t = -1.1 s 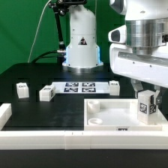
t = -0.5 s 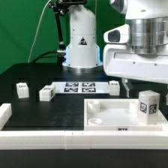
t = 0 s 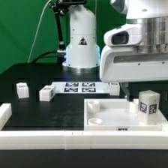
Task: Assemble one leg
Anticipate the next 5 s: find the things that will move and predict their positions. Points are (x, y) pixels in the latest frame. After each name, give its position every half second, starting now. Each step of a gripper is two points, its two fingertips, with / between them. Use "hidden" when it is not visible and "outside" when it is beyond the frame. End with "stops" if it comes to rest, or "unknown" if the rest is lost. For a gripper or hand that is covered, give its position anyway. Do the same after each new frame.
gripper: (134, 100)/(165, 99) (135, 102)/(163, 97) (143, 101)/(155, 99) (142, 101)/(155, 99) (140, 100)/(154, 101) (141, 99)/(152, 102) (141, 97)/(162, 104) (136, 98)/(166, 101) (134, 101)/(165, 99) (137, 103)/(159, 99) (141, 102)/(155, 100)

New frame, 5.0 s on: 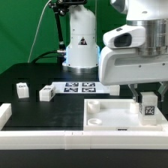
white table leg with tags: (148, 109) (148, 109) (149, 109) (149, 109) (149, 109) (149, 109) (149, 109) (148, 110) (147, 110) (141, 110) (140, 110)
white square tabletop: (122, 117) (122, 118) (122, 118) (122, 118) (122, 118) (122, 118) (122, 118) (121, 118) (120, 118) (116, 116) (115, 117)
gripper: (141, 102)/(155, 100) (142, 100)/(155, 103) (143, 100)/(153, 103) (137, 99)/(165, 105) (136, 101)/outside (133, 104)/(161, 99) (133, 105)/(157, 98) (139, 103)/(151, 100) (139, 102)/(153, 101) (136, 100)/(150, 103) (128, 99)/(148, 104)

